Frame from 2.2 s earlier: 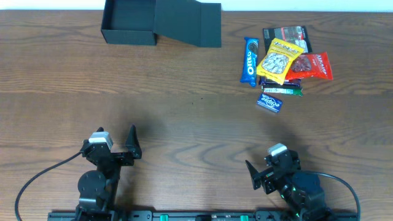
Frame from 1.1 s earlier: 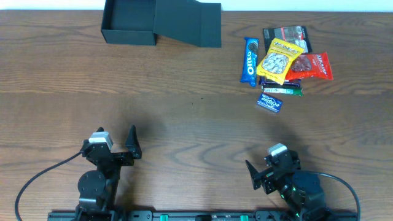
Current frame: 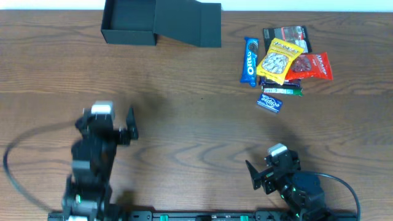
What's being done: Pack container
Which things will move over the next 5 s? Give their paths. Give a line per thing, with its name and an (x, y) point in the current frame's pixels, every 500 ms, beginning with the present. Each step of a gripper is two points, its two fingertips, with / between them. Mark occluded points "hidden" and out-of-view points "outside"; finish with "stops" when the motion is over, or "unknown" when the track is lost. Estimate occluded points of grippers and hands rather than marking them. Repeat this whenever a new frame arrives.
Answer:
dark box with hinged lid: (160, 20) (160, 20) (160, 20) (160, 20) (159, 25) (159, 31) (158, 37) (158, 37) (158, 41) (163, 49) (173, 58)
robot's left gripper: (97, 108)/(132, 109) (111, 27)/(142, 33) (101, 6)/(128, 6) (112, 13)/(137, 17) (119, 30)/(143, 35) (131, 51)/(155, 56) (140, 57)/(163, 63) (136, 53)/(159, 62) (143, 65)/(164, 75) (160, 77)/(183, 85) (177, 84)/(201, 91)

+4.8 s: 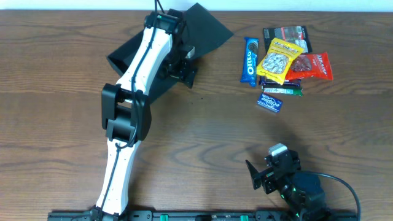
dark box with hinged lid: (168, 53) (182, 66) (184, 68) (184, 68) (184, 68) (183, 66) (177, 59) (180, 61) (184, 67) (184, 76) (184, 76)
robot's left gripper: (170, 81)/(193, 88) (198, 94)/(222, 102) (168, 31)/(198, 47) (136, 28)/(164, 42) (140, 61)/(158, 68) (146, 69)/(151, 70) (148, 75)/(149, 75) (152, 79)/(153, 79) (156, 80)/(157, 80) (149, 92)/(165, 93) (151, 64)/(176, 64)

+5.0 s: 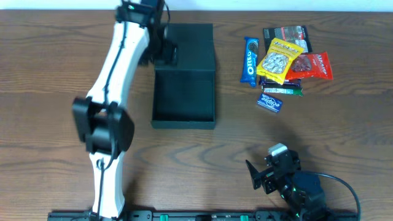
blue Oreo pack: (250, 61) (250, 61) (250, 61) (250, 61) (250, 61) (250, 61) (250, 61) (249, 61) (248, 61) (247, 61) (250, 38)
robot's left gripper: (151, 64)/(176, 64) outside outside outside outside outside/(158, 0) outside/(157, 5) stops
robot's right gripper: (248, 162)/(275, 148) (248, 162)/(276, 148) (251, 137)/(277, 127) (262, 129)/(283, 122) (257, 78)/(287, 80) (234, 48)/(262, 48) (234, 61)/(260, 62) (239, 60)/(258, 60) (238, 63)/(256, 63) (241, 63)/(253, 63) (243, 39)/(254, 40)

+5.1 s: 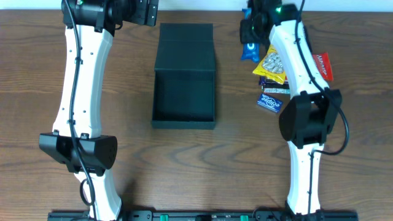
blue Oreo pack: (251, 35) (221, 41) (217, 56) (203, 83) (191, 88) (183, 91) (183, 90) (183, 88) stops
robot's left gripper: outside/(157, 7) (94, 1)/(128, 6) (88, 3)/(122, 7) (87, 9)/(121, 12) (82, 10)/(116, 14) stops
robot's right gripper: (243, 34)/(255, 34) (193, 39)/(205, 36) (239, 50)/(252, 47) (188, 97)/(193, 88) (177, 99)/(180, 88) (182, 96)/(184, 86) (179, 93)/(181, 80) (183, 91)/(186, 75) (176, 98)/(178, 94) (183, 105)/(183, 105) (195, 95)/(195, 95)

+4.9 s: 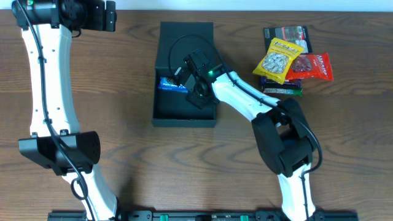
black snack bag: (287, 41) (287, 41) (287, 41) (287, 41) (287, 41) (287, 41) (287, 41) (289, 40) (291, 37) (295, 21) (234, 48)
yellow snack bag: (278, 61) (278, 61) (278, 61) (278, 61) (278, 61) (278, 61) (278, 61) (277, 60) (278, 60) (259, 69) (254, 72)
robot's left gripper: (82, 11)/(116, 16) (82, 11)/(116, 16) (82, 12)/(116, 17) (83, 15)/(117, 20) (85, 17)/(118, 22) stops
robot's right gripper: (194, 97)/(194, 97) (200, 95)/(200, 95) (202, 38)/(202, 38) outside (279, 19)/(305, 23) (287, 20)/(311, 26) (285, 31)/(306, 36) (291, 34)/(296, 35) (293, 33)/(297, 33) outside (233, 34)/(235, 33)

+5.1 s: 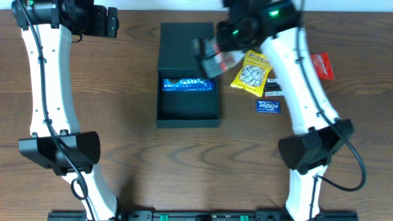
black snack bag: (219, 55) (182, 99) (185, 106) stops
robot's left gripper: (85, 19)/(118, 24) (72, 21)/(105, 24) stops
robot's right gripper: (218, 43)/(220, 43) (186, 91)/(187, 91) (181, 95)/(202, 100) (190, 85)/(190, 85) (193, 107)/(193, 107) (195, 101)/(195, 101) (199, 106)/(199, 106) (192, 95)/(192, 95) (182, 93)/(182, 93) (179, 100)/(179, 100) (214, 49)/(214, 49)

